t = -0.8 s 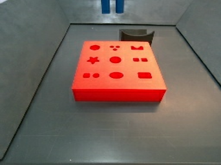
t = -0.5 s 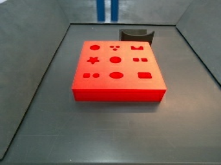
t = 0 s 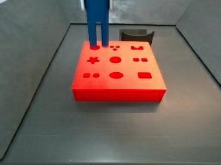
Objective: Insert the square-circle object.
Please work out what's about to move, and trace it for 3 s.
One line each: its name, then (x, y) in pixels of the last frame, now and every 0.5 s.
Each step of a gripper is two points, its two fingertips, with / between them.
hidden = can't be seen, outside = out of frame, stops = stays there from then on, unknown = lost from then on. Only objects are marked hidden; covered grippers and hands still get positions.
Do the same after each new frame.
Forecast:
blue two-pronged peg: (98, 20) (100, 43) (92, 55) (91, 56) (89, 58) (88, 63) (88, 69)
gripper: (108, 10)/(87, 10) (109, 36)/(91, 36) (100, 50)/(84, 50) (98, 50)/(82, 50) (97, 54)/(81, 54) (95, 59)/(80, 59) (95, 66)/(80, 66)

